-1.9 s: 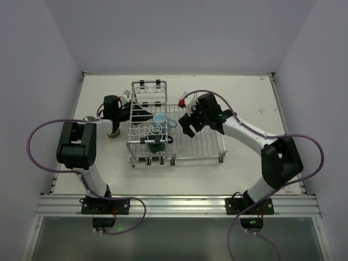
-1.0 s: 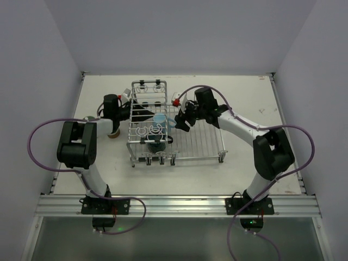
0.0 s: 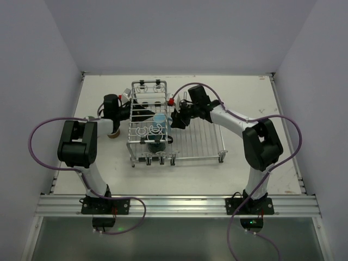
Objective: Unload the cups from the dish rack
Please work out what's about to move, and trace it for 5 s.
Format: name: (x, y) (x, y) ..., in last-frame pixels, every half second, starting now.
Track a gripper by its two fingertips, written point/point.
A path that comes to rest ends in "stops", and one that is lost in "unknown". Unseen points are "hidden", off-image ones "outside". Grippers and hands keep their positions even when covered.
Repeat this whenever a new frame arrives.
light blue mug: (162, 123) (162, 123) (163, 123) (166, 123) (172, 122) (176, 120) (177, 118) (179, 117) (183, 113) (189, 109) (196, 106)
robot's left gripper: (155, 114)/(155, 114) (155, 113)/(155, 113) (155, 113)/(155, 113) (155, 111)/(155, 111) (153, 111)/(153, 110) (153, 111)/(153, 111) (153, 112)/(153, 111) (153, 112)/(153, 111) (146, 112)/(147, 112) (133, 110)/(134, 109) (125, 100)/(126, 98)
robot's right gripper: (172, 127)/(173, 120) (170, 125)/(170, 123) (171, 126)/(171, 124) (174, 127)/(174, 125) (178, 126)/(179, 124) (181, 123)/(183, 122) (182, 120)/(184, 118) (183, 120)/(184, 118) (187, 116)/(189, 114) (193, 113)/(196, 112) (204, 108)/(206, 108)

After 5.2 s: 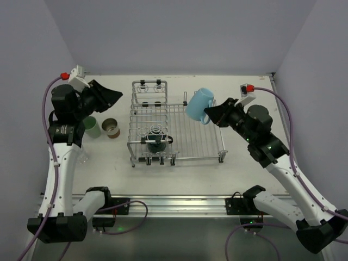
light blue mug: (200, 105) (204, 102) (203, 98) (199, 89) (197, 84) (195, 82) (193, 82) (190, 82) (187, 82) (184, 82) (182, 82)
robot's left gripper: (117, 95)/(121, 93) (131, 100)/(132, 97) (149, 98)/(145, 97) (166, 97)/(162, 95) (174, 93)/(170, 90) (176, 90)/(170, 87) (177, 88)/(170, 84) (177, 85)/(170, 81) (175, 82)/(170, 80) (172, 81)/(172, 81) (173, 81)/(173, 81)
robot's right gripper: (206, 108)/(208, 108) (213, 108)/(215, 108) (212, 104)/(213, 104) (208, 97)/(209, 97) (206, 90)/(207, 89) (204, 89)/(205, 88) (203, 89)/(204, 88) (198, 90)/(199, 89) (196, 89)/(197, 88) (193, 88)/(194, 88) (193, 86)/(198, 81)

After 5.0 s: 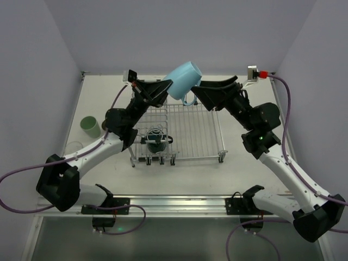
light blue mug: (183, 82) (163, 84) (121, 83) (83, 112) (86, 132) (97, 138) (105, 143) (111, 147) stops
robot's left gripper: (173, 81)/(173, 81) (155, 81)/(155, 81) (117, 82)/(118, 82) (87, 110)/(87, 110) (96, 124)/(96, 124) (110, 134)/(111, 134) (118, 141)/(118, 141) (119, 142)/(120, 142) (120, 143)/(121, 143) (118, 142)/(126, 140) (115, 140)/(127, 135)
robot's right gripper: (192, 87)/(198, 81) (204, 91)/(212, 84) (197, 105)/(207, 99) (197, 109)/(208, 103) (197, 111)/(209, 105) (200, 115)/(211, 110) (201, 116)/(213, 111) (193, 119)/(207, 117) (188, 130)/(202, 124) (191, 135)/(203, 123) (188, 136)/(195, 119)

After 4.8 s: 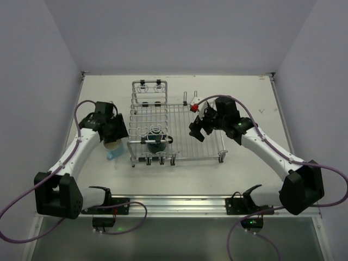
dark green mug: (158, 141) (158, 141) (158, 141) (158, 141) (158, 141) (157, 141) (157, 139) (160, 135) (168, 128) (178, 124) (184, 123)
robot's left gripper: (116, 139)/(127, 136) (117, 141)/(128, 136) (118, 138)/(129, 133) (118, 137)/(130, 132) (117, 137)/(129, 131) (117, 137)/(128, 131) (117, 137)/(128, 131) (117, 137)/(128, 131) (113, 136)/(126, 130) (110, 131)/(123, 125) (109, 128)/(122, 122)
robot's right gripper: (190, 134)/(198, 118) (181, 137)/(184, 119) (172, 145)/(172, 130) (167, 141)/(166, 130) (168, 144)/(168, 136) (166, 143)/(166, 141) (166, 142)/(166, 140) (170, 138)/(170, 136) (177, 132)/(178, 130) (185, 129)/(186, 127) (188, 128)/(190, 127)

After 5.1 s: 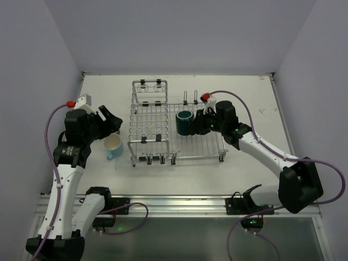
dark green mug: (185, 123) (197, 119) (194, 118) (194, 110) (203, 96) (207, 85) (207, 79) (206, 75) (204, 72) (201, 69) (194, 70)
robot's left gripper: (108, 126)/(121, 120) (109, 115)/(121, 110) (117, 113)/(128, 110) (120, 112)/(131, 109) (130, 95)/(137, 95) (158, 91)/(159, 91) (178, 93)/(173, 92) (189, 92)/(182, 88) (188, 86)/(179, 82) (188, 84)/(179, 80) (188, 81)/(177, 75)
robot's right gripper: (188, 127)/(190, 126) (192, 117)/(194, 116) (190, 116)/(191, 116) (191, 108)/(192, 109) (203, 90)/(204, 91) (208, 78)/(208, 79) (216, 73)/(215, 73) (216, 72)/(215, 72) (208, 73)/(206, 73) (207, 72)/(206, 72) (198, 72)/(197, 72)

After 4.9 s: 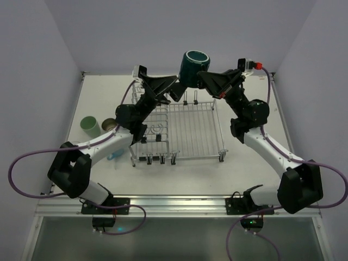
dark green mug: (194, 70) (190, 70) (188, 67) (182, 67) (178, 66) (175, 65) (172, 67) (167, 71) (161, 73) (139, 77) (123, 80)
robot's left gripper: (188, 81)/(177, 76) (186, 76)/(177, 71) (183, 71)/(175, 67) (183, 65)/(175, 62) (176, 61)/(172, 60) (173, 59)/(170, 58) (172, 59)/(169, 58) (161, 66)/(158, 65) (158, 65)/(155, 65) (146, 77)/(146, 76) (122, 75)/(123, 74)
robot's right gripper: (200, 72)/(199, 72) (195, 73)/(194, 73) (192, 70)/(191, 70) (186, 69)/(185, 69) (183, 67)/(182, 67) (191, 62)/(177, 63) (193, 64)/(176, 64) (189, 96)/(174, 84) (199, 114)/(194, 97) (196, 103)/(209, 99) (193, 112)/(207, 110)

